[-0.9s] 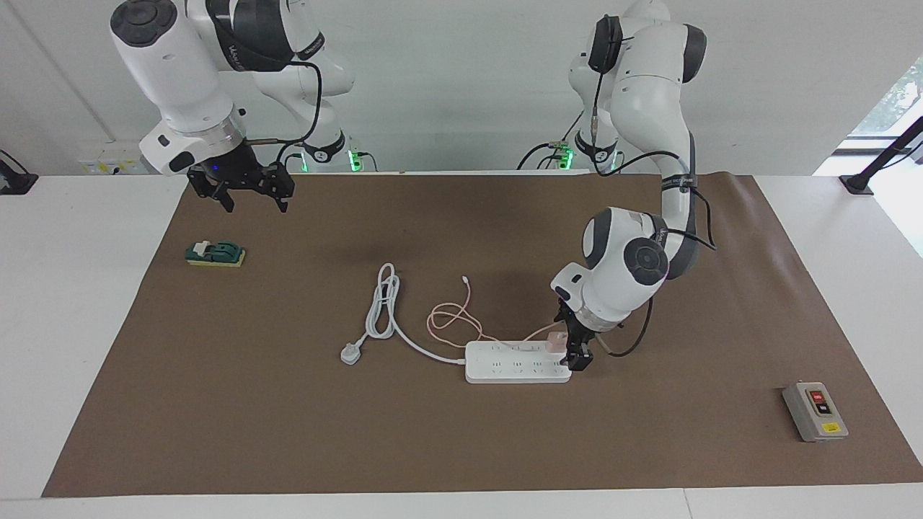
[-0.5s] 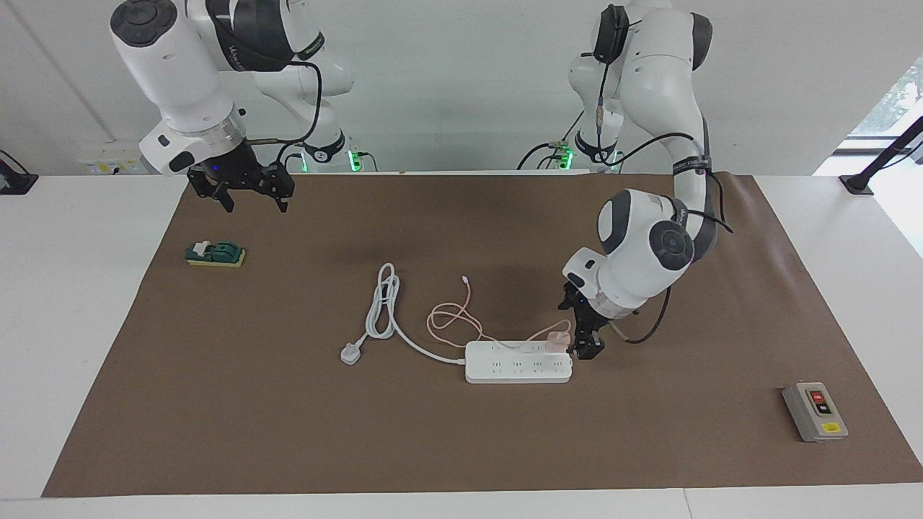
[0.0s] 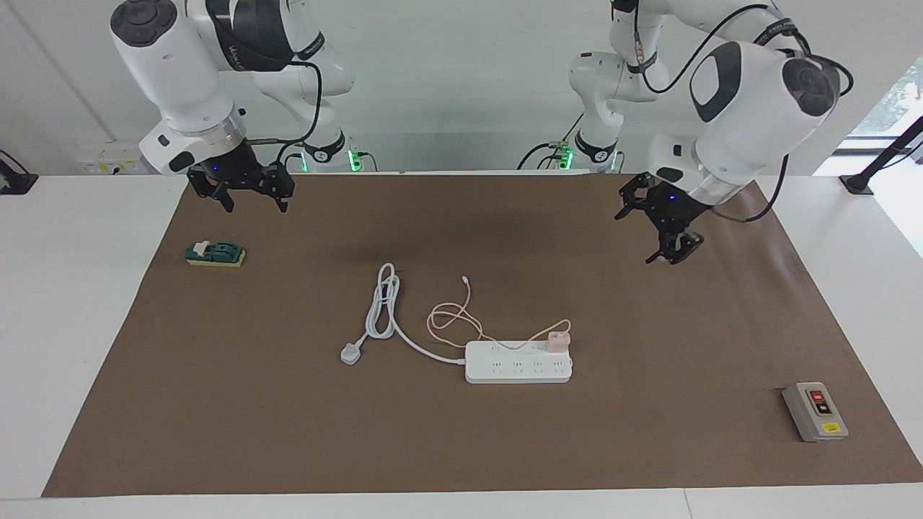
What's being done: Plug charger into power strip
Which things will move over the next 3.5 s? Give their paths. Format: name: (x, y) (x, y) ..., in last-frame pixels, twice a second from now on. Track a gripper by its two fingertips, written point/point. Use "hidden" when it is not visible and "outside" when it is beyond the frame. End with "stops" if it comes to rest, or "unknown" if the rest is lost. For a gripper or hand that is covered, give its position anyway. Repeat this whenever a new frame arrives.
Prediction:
robot's left gripper: (621, 220)/(649, 259) (676, 179)/(723, 199) (726, 171)/(773, 165) (716, 172)/(762, 165) (721, 178)/(766, 171) (711, 184)/(757, 179) (704, 191)/(750, 187) (704, 191)/(750, 187)

